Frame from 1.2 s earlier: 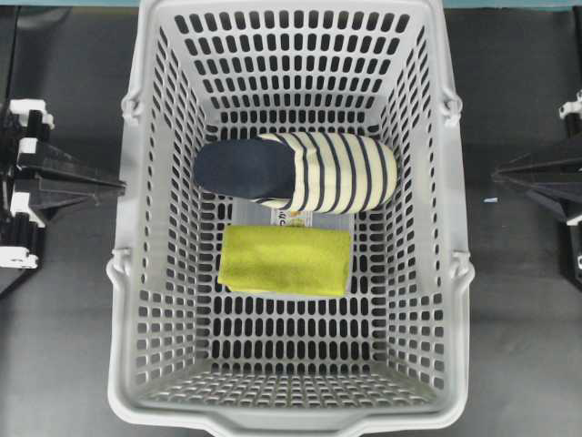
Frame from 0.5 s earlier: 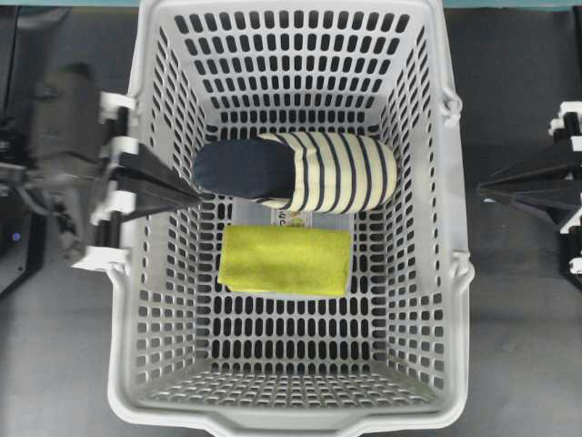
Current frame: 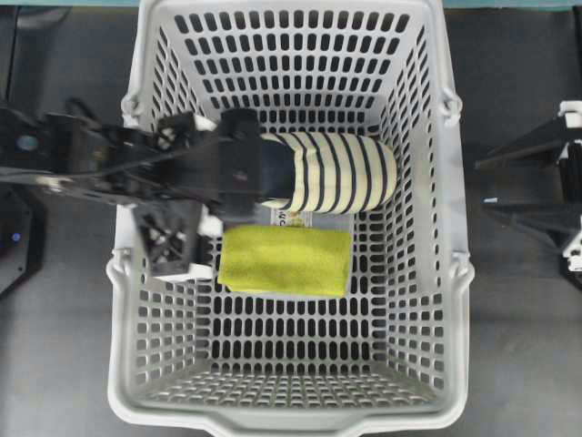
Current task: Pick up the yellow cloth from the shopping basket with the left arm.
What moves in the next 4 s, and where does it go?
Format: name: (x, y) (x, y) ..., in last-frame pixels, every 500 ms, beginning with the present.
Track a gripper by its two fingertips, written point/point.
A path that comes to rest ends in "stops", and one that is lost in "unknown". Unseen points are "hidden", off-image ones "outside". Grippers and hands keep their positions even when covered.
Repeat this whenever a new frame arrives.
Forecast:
yellow cloth: (285, 261) (285, 261) (285, 261) (285, 261) (283, 245) (281, 228) (279, 212) (271, 209) (264, 207)
robot's left gripper: (261, 207)/(260, 225) (298, 219)/(292, 289) (312, 234)/(306, 298) (314, 246)/(310, 290) (313, 256)/(311, 272) (316, 215)/(314, 236) (308, 197)/(307, 219) (315, 194)/(314, 216) unknown
robot's right gripper: (498, 214)/(495, 151) (500, 217)/(497, 145) (501, 216)/(498, 145) (503, 213)/(499, 141) (512, 211)/(508, 138) (519, 210)/(514, 136) (520, 210)/(515, 136) (525, 210)/(520, 136) unknown

